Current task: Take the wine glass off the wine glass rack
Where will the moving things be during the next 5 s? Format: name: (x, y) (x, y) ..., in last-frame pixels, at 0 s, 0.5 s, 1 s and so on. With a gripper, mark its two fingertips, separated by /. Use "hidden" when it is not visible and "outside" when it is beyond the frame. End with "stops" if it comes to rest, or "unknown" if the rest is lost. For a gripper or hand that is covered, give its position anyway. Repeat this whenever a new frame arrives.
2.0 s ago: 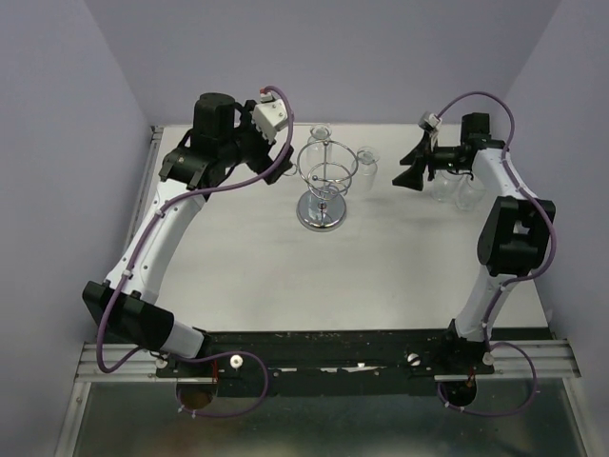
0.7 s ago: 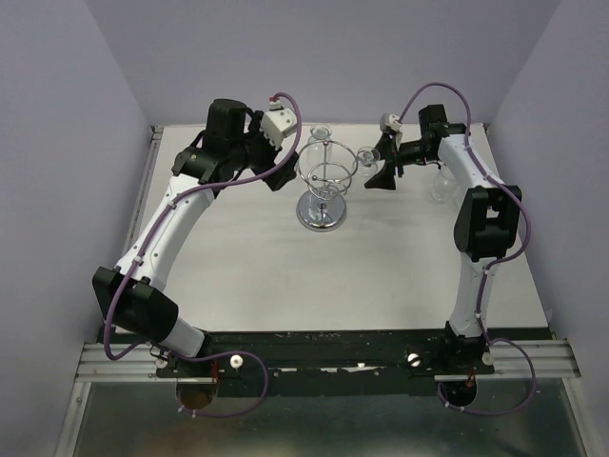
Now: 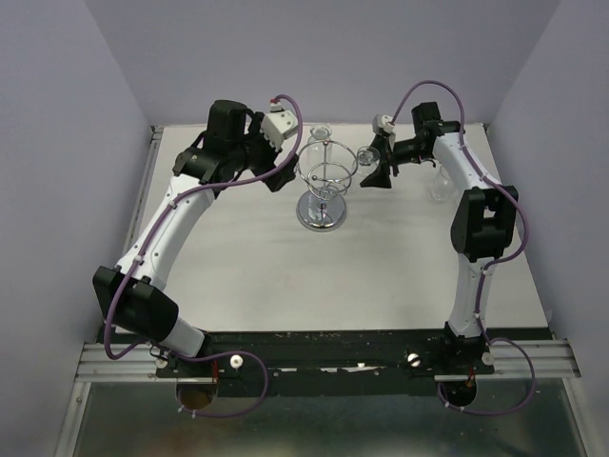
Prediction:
clear wine glass: (365, 172) (367, 171) (370, 164) (373, 159) (389, 154) (406, 153) (402, 173) (376, 214) (363, 225) (359, 227) (355, 226)
robot's left gripper: (275, 150)/(295, 176) (273, 156)/(293, 182) (273, 157)/(293, 183) (273, 158)/(293, 184) (274, 155)/(293, 183) (271, 150)/(288, 185) (307, 146)/(318, 186) (342, 177)/(344, 211) (358, 190)/(354, 211) (365, 195)/(361, 210) (362, 203)/(362, 203)
robot's right gripper: (360, 184)/(359, 162) (363, 185)/(364, 166) (363, 180)/(367, 162) (366, 171)/(372, 153) (375, 170)/(383, 153) (397, 163)/(410, 143) (389, 182)/(399, 160) (370, 232)/(372, 210) (360, 243)/(360, 220) (354, 246)/(354, 224) (352, 243)/(352, 221)

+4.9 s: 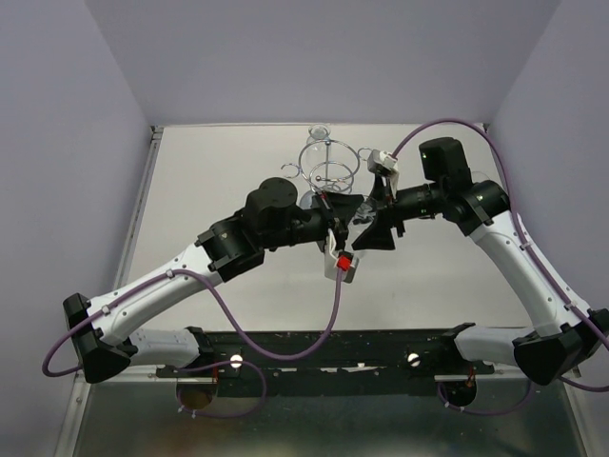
clear wine glass: (357, 227) (350, 226) (304, 237) (306, 250) (311, 245) (320, 243) (362, 246) (422, 243) (450, 226) (470, 215) (471, 215)
robot's left gripper: (363, 203)/(363, 204) (347, 205)/(347, 205) (286, 220)/(286, 220) (290, 247)/(290, 247) (296, 243)/(296, 243) (289, 236)/(301, 243) (285, 233)/(299, 245) (285, 228)/(299, 240) (284, 227)/(298, 239) (279, 224)/(294, 237) (275, 222)/(291, 234)
robot's right gripper: (352, 245)/(352, 222) (355, 239)/(357, 205) (369, 210)/(383, 180) (352, 228)/(357, 206) (322, 246)/(322, 233) (322, 228)/(322, 228) (375, 234)/(375, 234) (435, 233)/(435, 233) (472, 211)/(472, 211) (484, 208)/(484, 208) (486, 210)/(486, 210)

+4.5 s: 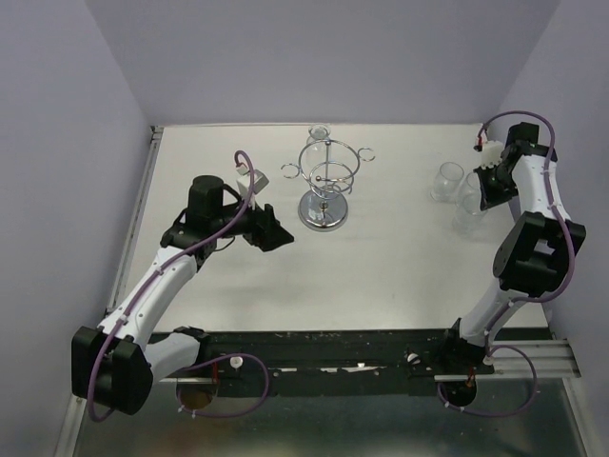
clear wine glass: (318, 149) (318, 149) (318, 149) (318, 149) (318, 149) (319, 149) (324, 149) (329, 149) (333, 149) stops
robot's left gripper: (279, 224)/(294, 237) (275, 222)/(291, 234) (274, 220)/(290, 232) (263, 180)/(284, 201) (267, 175)/(287, 199) (269, 168)/(290, 190) (268, 159)/(290, 180) (258, 145)/(282, 165) (259, 132)/(282, 151) (244, 140)/(270, 161) (233, 157)/(258, 180)
robot's right gripper: (484, 208)/(484, 208) (486, 210)/(486, 210) (480, 208)/(495, 206) (479, 172)/(507, 166) (406, 146)/(424, 135) (374, 140)/(388, 128) (363, 152)/(374, 139) (359, 163)/(369, 149) (349, 179)/(359, 163) (369, 159)/(384, 138) (351, 155)/(361, 131)

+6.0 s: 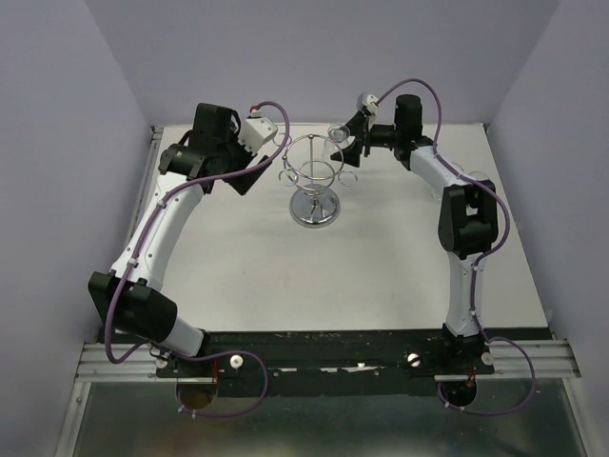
clear wine glass: (336, 149) (338, 147) (338, 146) (340, 137) (344, 129) (366, 133) (382, 157) (371, 182) (360, 200) (359, 202) (343, 217)
robot's left gripper: (227, 157)/(251, 181) (224, 156)/(248, 180) (225, 159)/(249, 182) (225, 159)/(249, 182) (225, 160)/(249, 183) (228, 138)/(253, 165) (298, 124)/(310, 161) (352, 163)/(351, 190) (360, 179)/(358, 190) (356, 185)/(356, 185) (337, 204)/(337, 204)
robot's right gripper: (331, 157)/(335, 135) (331, 155)/(335, 136) (331, 153)/(336, 135) (331, 144)/(338, 127) (333, 139)/(343, 122) (355, 143)/(367, 128) (371, 169)/(380, 147) (354, 210)/(359, 189) (347, 217)/(349, 196) (346, 213)/(350, 192) (341, 225)/(346, 200)

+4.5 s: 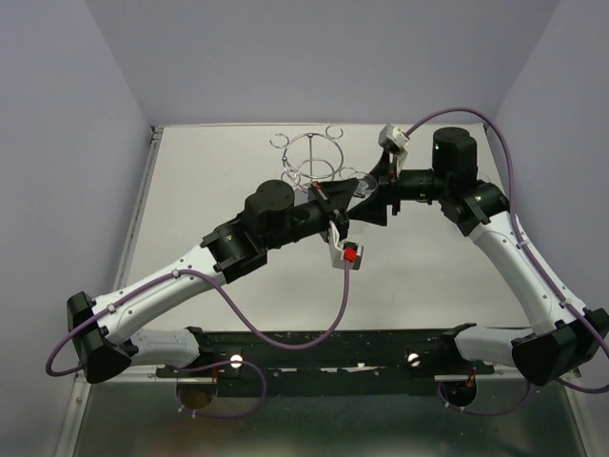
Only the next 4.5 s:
clear wine glass: (359, 202) (344, 217) (309, 245) (312, 250) (312, 245) (353, 245) (391, 227) (420, 211) (427, 213) (429, 215)
robot's left gripper: (356, 185)/(356, 185) (338, 204)/(338, 204) (294, 228)/(294, 228) (290, 242)/(290, 242) (295, 241)/(295, 241) (282, 232)/(301, 245) (268, 230)/(291, 245) (251, 223)/(276, 239) (241, 218)/(267, 235) (240, 215)/(266, 232)
robot's right gripper: (346, 213)/(350, 192) (342, 225)/(347, 200) (350, 240)/(356, 215) (341, 258)/(342, 235) (323, 237)/(323, 234) (355, 236)/(355, 236) (407, 221)/(407, 221) (431, 204)/(431, 204) (438, 208)/(441, 206) (428, 199)/(452, 183)

